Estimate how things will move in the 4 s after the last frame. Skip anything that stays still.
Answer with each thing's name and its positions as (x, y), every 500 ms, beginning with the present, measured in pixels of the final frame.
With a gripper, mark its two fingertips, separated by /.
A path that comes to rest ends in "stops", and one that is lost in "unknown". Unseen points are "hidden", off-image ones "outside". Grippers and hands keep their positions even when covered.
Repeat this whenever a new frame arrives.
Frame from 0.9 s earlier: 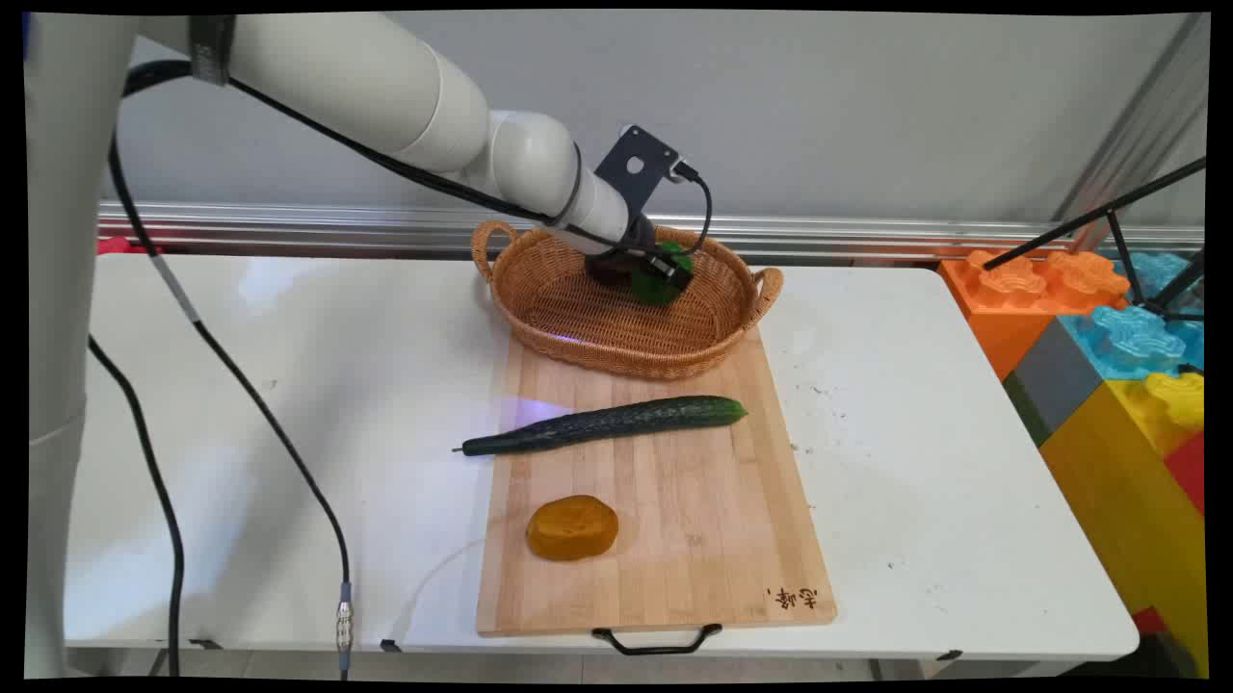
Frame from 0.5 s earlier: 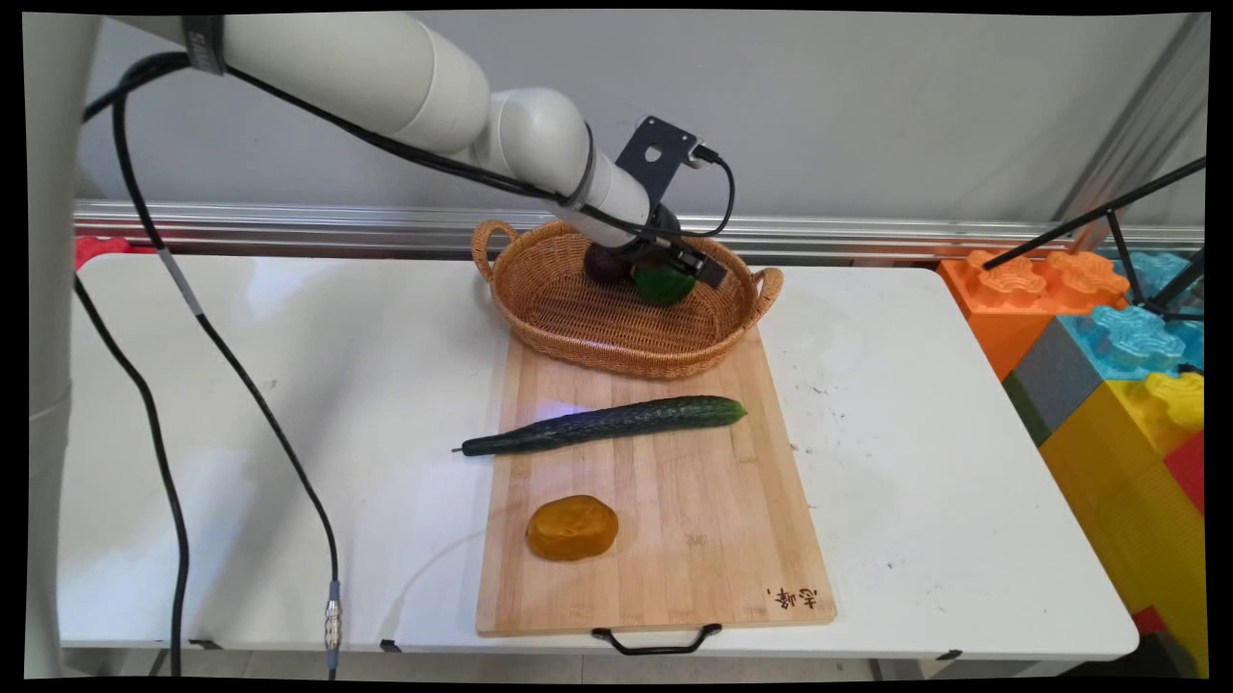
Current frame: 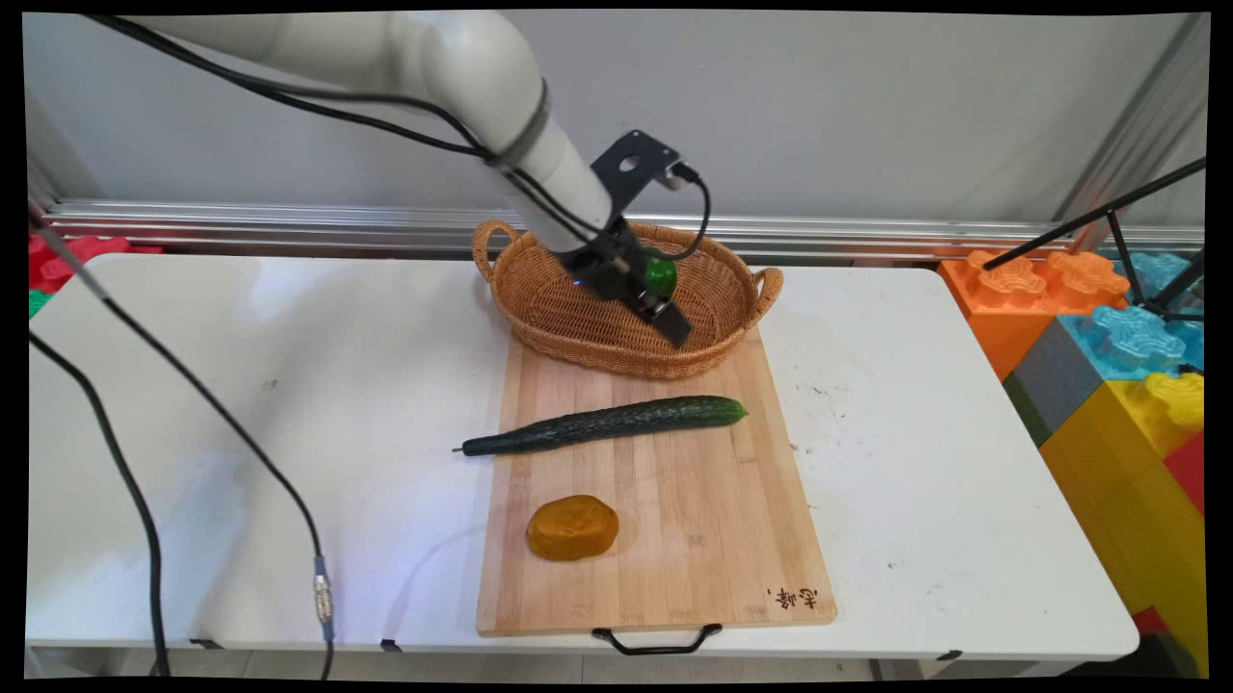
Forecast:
green bell pepper: (649, 277) (648, 279) (647, 279) (647, 279) (647, 279) (645, 280) (633, 284) (621, 288) (613, 291)
yellow-brown potato: (572, 527) (572, 527) (572, 527) (573, 528) (583, 516) (603, 463) (567, 392) (530, 322) (503, 270)
oval wicker basket: (626, 296) (626, 296) (626, 296) (626, 296) (626, 296) (624, 297) (612, 300) (600, 302) (591, 304)
robot gripper: (682, 339)/(661, 295) (626, 422)/(612, 368) (589, 500)/(578, 441) (575, 547)/(566, 489) (586, 540)/(579, 492) (608, 484)/(601, 441) (578, 409)/(570, 372) (547, 334)/(539, 303) (524, 279)/(516, 252)

